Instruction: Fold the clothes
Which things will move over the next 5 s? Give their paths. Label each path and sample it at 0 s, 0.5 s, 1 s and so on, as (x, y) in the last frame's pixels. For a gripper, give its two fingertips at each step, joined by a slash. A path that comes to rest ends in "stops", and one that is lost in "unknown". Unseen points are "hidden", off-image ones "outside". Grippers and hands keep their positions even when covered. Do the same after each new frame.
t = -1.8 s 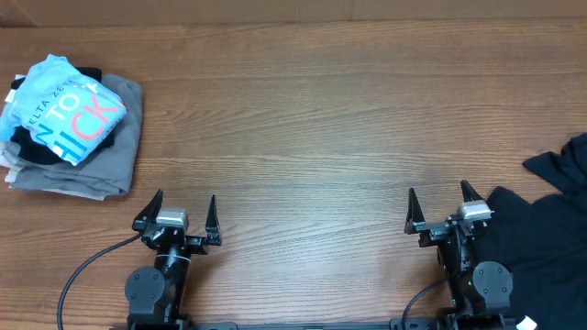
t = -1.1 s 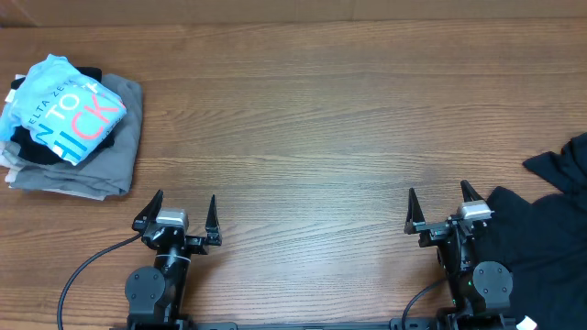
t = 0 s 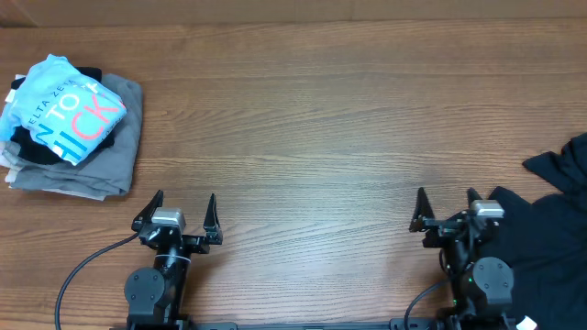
black T-shirt: (550, 247) (550, 247) (548, 246) (545, 244) (502, 206) (438, 162) (401, 151) (395, 151) (391, 151) (347, 128) (303, 109)
robot's left gripper: (163, 193)/(212, 195) (155, 181)/(206, 181) (166, 171)/(213, 169) (170, 172)/(216, 170) (169, 169)/(216, 167) (169, 166)/(216, 164) (172, 149)/(217, 146) (231, 150)/(262, 147) (269, 124)/(274, 124) (226, 55)/(226, 55) (203, 112)/(234, 92)
robot's right gripper: (422, 190)/(470, 191) (441, 177)/(492, 187) (432, 174)/(474, 194) (473, 207)/(486, 223) (412, 177)/(413, 177) (290, 104)/(318, 101) (385, 126)/(422, 142) (442, 154)/(479, 181) (441, 159)/(479, 186) stops

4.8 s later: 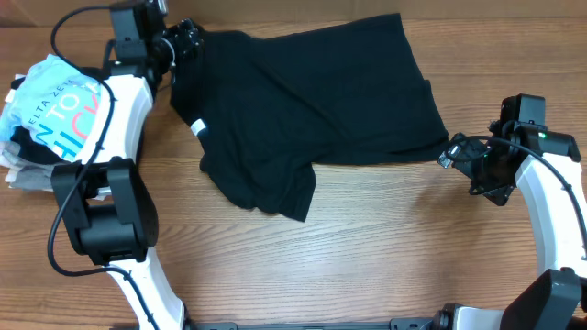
black T-shirt: (303, 109) (303, 109) (303, 109) (303, 110) (309, 118) (333, 144) (337, 144) (338, 140) (338, 133) stops
robot's left gripper: (176, 53)/(208, 38) (241, 160)/(278, 147) (274, 191)/(307, 195) (275, 206)/(299, 211) (273, 228)/(273, 228) (258, 250)/(260, 250) (242, 176)/(262, 177) (246, 156)/(254, 156) (215, 111)/(235, 107) (239, 185)/(264, 179) (249, 228)/(274, 222)
robot's right gripper: (441, 162)/(478, 188) (441, 161)/(478, 187) (430, 143)/(461, 163) (435, 147)/(450, 157) (459, 172)/(459, 172) (485, 200)/(485, 200) (487, 201)/(487, 201) (486, 200)/(486, 200) (482, 194)/(483, 195) stops

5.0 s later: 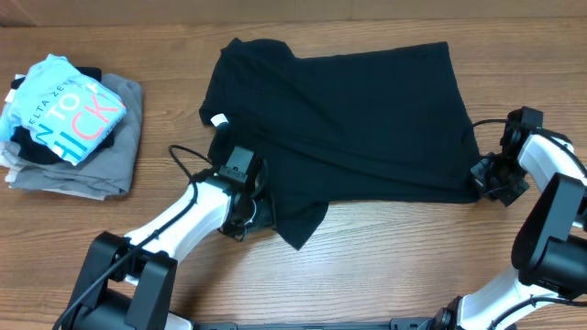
black T-shirt: (334, 133) (334, 135) (321, 143) (319, 155) (317, 162) (317, 162) (318, 154) (320, 144) (320, 136) stops
robot's left gripper: (249, 228)/(274, 222) (262, 218)/(262, 218) (234, 230)/(234, 230) (226, 246)/(230, 245) (230, 240)/(235, 239) (229, 276)/(252, 271) (240, 270)/(240, 270) (231, 201)/(231, 201) (234, 170)/(234, 170) (223, 156)/(225, 156) (216, 151)/(226, 148)
robot's right gripper: (481, 194)/(483, 195) (481, 194)/(483, 195) (469, 208)/(469, 209) (475, 222)/(475, 222) (471, 223)/(471, 223) (475, 225)/(475, 225) (475, 225)/(475, 225) (473, 204)/(474, 204) (475, 180)/(476, 181) (467, 157)/(468, 158) (459, 152)/(461, 154)

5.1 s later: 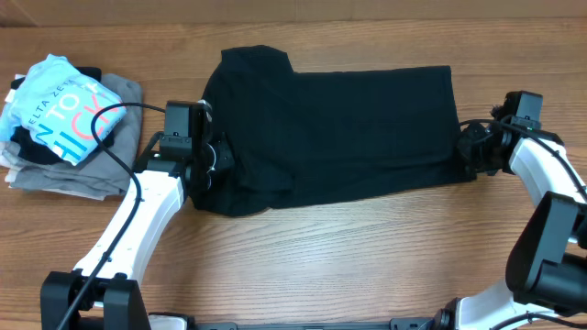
robot's left gripper: (219, 152)/(229, 148) (219, 164)/(233, 158) (240, 173)/(259, 169) (249, 158)/(249, 158) (224, 143)/(245, 135) (247, 162)/(258, 159) (246, 177)/(258, 174) stops
robot's right gripper: (458, 148)/(460, 150) (458, 151)/(472, 163) (454, 171)/(463, 178) (454, 171)/(463, 178) (454, 171)/(463, 178) (457, 167)/(468, 176) (460, 163)/(471, 172) (462, 143)/(462, 143) (462, 130)/(466, 135) (454, 155)/(455, 156) (464, 141)/(464, 141)

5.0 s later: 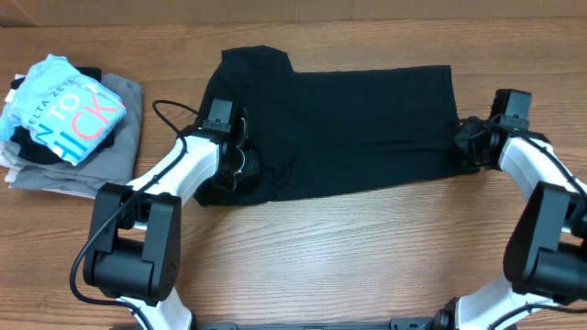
black T-shirt: (321, 129) (321, 132) (320, 137) (317, 144) (319, 150) (321, 156) stops
robot's left gripper: (246, 174)/(258, 171) (236, 183)/(249, 179) (232, 189)/(247, 185) (227, 199)/(243, 195) (219, 216)/(237, 213) (215, 130)/(258, 127) (203, 63)/(235, 58) (227, 73)/(241, 70) (241, 77)/(241, 77) (246, 91)/(246, 91) (246, 91)/(246, 91)
robot's right gripper: (465, 143)/(465, 143) (461, 162)/(475, 175) (453, 169)/(468, 182) (447, 171)/(463, 185) (457, 201)/(470, 213) (462, 142)/(488, 168) (445, 128)/(473, 149) (444, 124)/(472, 144) (449, 100)/(474, 116) (434, 86)/(456, 98) (442, 89)/(459, 98)

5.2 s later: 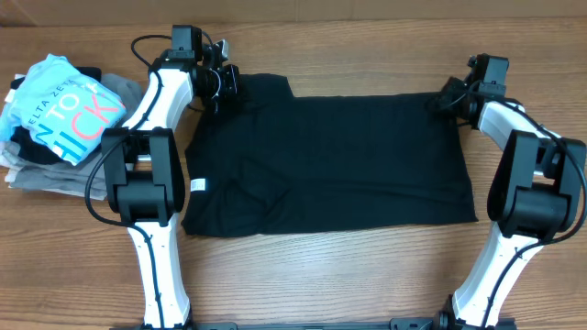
black T-shirt: (321, 159) (324, 163) (323, 182) (324, 190) (325, 194) (326, 200) (327, 201) (327, 201) (355, 188) (360, 183) (341, 187)
robot's left gripper: (246, 91)/(246, 91) (237, 84)/(237, 84) (226, 127)/(226, 127) (233, 153)/(233, 153) (234, 181)/(234, 181) (225, 227)/(227, 226) (219, 203)/(228, 199) (226, 186)/(236, 183) (230, 183)/(240, 181) (223, 178)/(235, 174) (223, 177)/(236, 173)
robot's right gripper: (445, 94)/(454, 99) (457, 109)/(457, 109) (482, 153)/(482, 153) (478, 175)/(478, 175) (491, 194)/(491, 194) (489, 200)/(493, 202) (485, 198)/(501, 207) (466, 194)/(496, 208) (452, 194)/(453, 194) (481, 143)/(481, 144) (401, 167)/(402, 167)

